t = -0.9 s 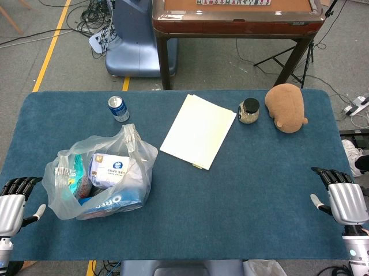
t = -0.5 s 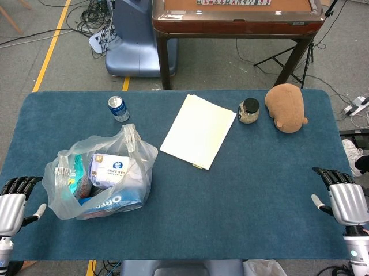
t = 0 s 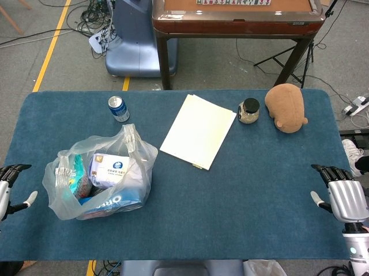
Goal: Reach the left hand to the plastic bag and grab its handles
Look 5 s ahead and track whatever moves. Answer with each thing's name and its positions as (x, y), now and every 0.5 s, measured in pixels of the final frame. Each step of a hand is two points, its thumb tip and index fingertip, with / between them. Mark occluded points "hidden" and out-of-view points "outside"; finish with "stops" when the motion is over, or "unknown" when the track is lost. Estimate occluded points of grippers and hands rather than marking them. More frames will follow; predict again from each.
translucent plastic bag of groceries: (100, 175) (100, 175) (99, 175) (98, 175) (98, 175) (98, 175) (99, 175) (100, 175) (104, 175) (107, 174) (109, 173)
left robot hand: (36, 192)/(31, 166) (35, 181)/(32, 155) (33, 187)/(31, 157) (20, 189)/(31, 160) (5, 191)/(35, 165) (21, 197)/(47, 167) (34, 203)/(66, 174) (45, 198)/(82, 173) (47, 197)/(90, 176) (59, 189)/(101, 174) (76, 176)/(114, 164)
right robot hand: (312, 192)/(311, 166) (310, 191)/(308, 165) (305, 191)/(303, 165) (302, 191)/(299, 165) (299, 191)/(296, 165) (300, 191)/(297, 165) (301, 192)/(299, 166) (304, 193)/(303, 166) stops

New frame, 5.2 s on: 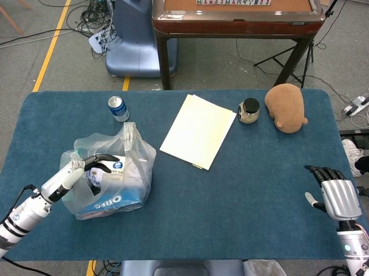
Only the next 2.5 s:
translucent plastic bag of groceries: (109, 173) (110, 173) (113, 172) (114, 172) stops
left robot hand: (82, 170)/(119, 159) (102, 163)/(133, 155) (116, 154)/(145, 149) (119, 144)/(153, 145) (118, 136)/(158, 142) (131, 153)/(154, 138)

